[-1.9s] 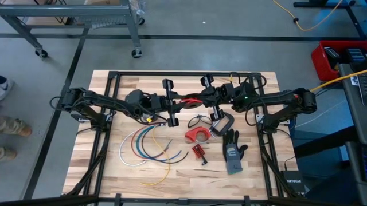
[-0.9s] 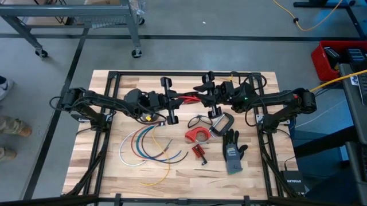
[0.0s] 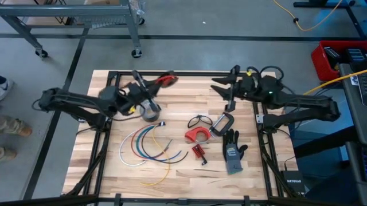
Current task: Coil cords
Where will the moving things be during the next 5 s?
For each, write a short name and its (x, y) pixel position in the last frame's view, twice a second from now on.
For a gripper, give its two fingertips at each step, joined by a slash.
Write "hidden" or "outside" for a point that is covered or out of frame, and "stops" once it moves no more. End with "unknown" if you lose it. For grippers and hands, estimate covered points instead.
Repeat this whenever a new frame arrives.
black spool of red wire: (167, 80) (144, 79) (144, 96) (157, 108) (170, 110) (178, 116) (177, 122) (175, 124) (173, 125) (178, 119) (179, 121)
robot's left gripper: (167, 80)/(167, 80) (143, 79)/(143, 79) (141, 97)/(141, 97) (154, 109)/(154, 109) (165, 111)/(165, 111) (177, 118)/(177, 118) (175, 127)/(175, 127) (173, 129)/(173, 129) (173, 130)/(174, 129) (173, 137)/(174, 136) (171, 143)/(172, 142)
robot's right gripper: (209, 85)/(210, 79) (227, 83)/(230, 78) (231, 93)/(233, 89) (224, 101)/(225, 97) (214, 106)/(215, 102) (207, 112)/(207, 108) (203, 115)/(203, 111) stops

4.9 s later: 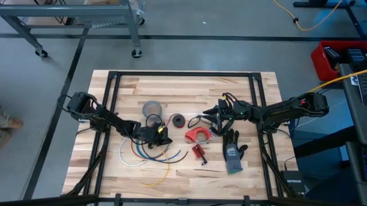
gray duct tape roll: (152, 110) (152, 107) (151, 104) stops
robot's left gripper: (171, 142)/(172, 141) (172, 147)/(172, 147) (176, 137)/(176, 137) (155, 118)/(155, 118) (143, 114)/(143, 114) (138, 110)/(138, 110) (139, 113)/(139, 113) (140, 121)/(140, 121) (136, 134)/(136, 134) (139, 120)/(139, 121) (142, 112)/(142, 112)
robot's right gripper: (202, 116)/(203, 113) (202, 116)/(203, 112) (203, 117)/(202, 113) (214, 116)/(213, 111) (227, 112)/(226, 108) (231, 110)/(230, 106) (235, 113)/(234, 109) (236, 115)/(234, 110) (240, 126)/(237, 121) (233, 127)/(231, 122) (227, 118)/(227, 113)

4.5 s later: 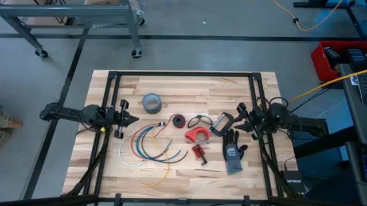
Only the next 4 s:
robot's left gripper: (139, 120)/(139, 121) (142, 112)/(142, 112) (144, 114)/(144, 115) stops
robot's right gripper: (233, 127)/(231, 122) (227, 118)/(227, 113) (225, 115)/(226, 110) stops

